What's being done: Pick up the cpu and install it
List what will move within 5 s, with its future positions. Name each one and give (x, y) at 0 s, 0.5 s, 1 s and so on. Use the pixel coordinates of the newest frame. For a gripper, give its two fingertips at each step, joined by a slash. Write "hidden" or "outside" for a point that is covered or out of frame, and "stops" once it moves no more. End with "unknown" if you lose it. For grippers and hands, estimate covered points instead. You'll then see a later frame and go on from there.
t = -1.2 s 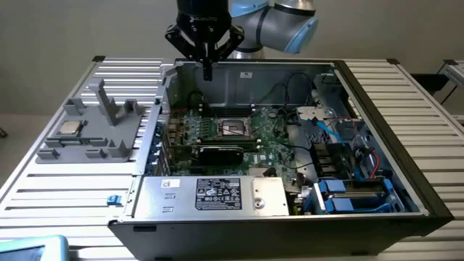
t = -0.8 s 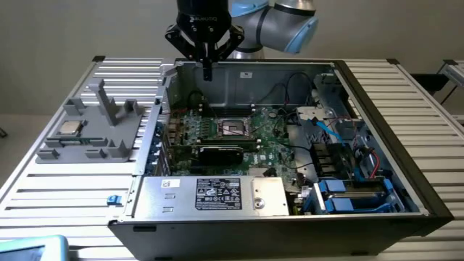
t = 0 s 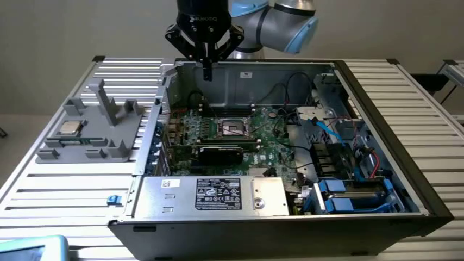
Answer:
gripper: (209, 78)/(209, 78) (207, 78)/(206, 78) (197, 78)/(196, 78) (185, 78)/(185, 78) (173, 78)/(172, 78) (165, 77)/(164, 77) (162, 76)/(161, 76) (151, 76)/(150, 76) (140, 77)/(139, 77) (129, 79)/(128, 79) (118, 80)/(117, 80)

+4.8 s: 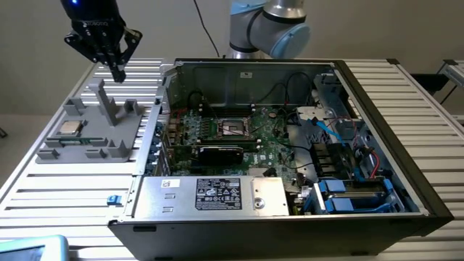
gripper: (123, 80)/(122, 80) (111, 80)/(111, 80) (100, 80)/(99, 80) (89, 78)/(88, 78) (79, 76)/(78, 76) (69, 74)/(68, 74) (60, 72)/(59, 72) (53, 69)/(52, 69) (49, 67)/(48, 67) (46, 65)/(45, 65) (40, 65)/(39, 65)

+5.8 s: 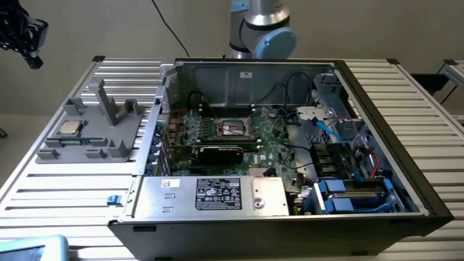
gripper: (38, 66)/(37, 66) (38, 66)/(37, 66) (38, 66)/(37, 66) (38, 66)/(37, 66) (42, 66)/(32, 66) (46, 66)/(27, 66) (48, 66)/(23, 66) (47, 69)/(22, 69) (49, 73)/(25, 72) (50, 77)/(26, 77) (53, 80)/(29, 79)

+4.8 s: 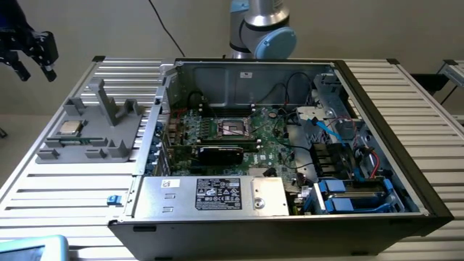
gripper: (52, 79)/(27, 78) (54, 82)/(30, 81) (55, 85)/(32, 85) (57, 89)/(33, 89) (59, 92)/(33, 92) (60, 97)/(34, 97) (62, 101)/(35, 101) (64, 104)/(38, 104) (67, 107)/(41, 107) (69, 110)/(44, 109) (71, 112)/(46, 112)

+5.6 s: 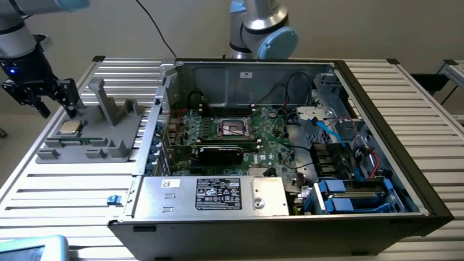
gripper: (73, 116)/(48, 116) (74, 118)/(50, 118) (76, 121)/(52, 121) (78, 123)/(54, 123) (78, 124)/(54, 124) (79, 125)/(55, 125) (79, 126)/(56, 125) stops

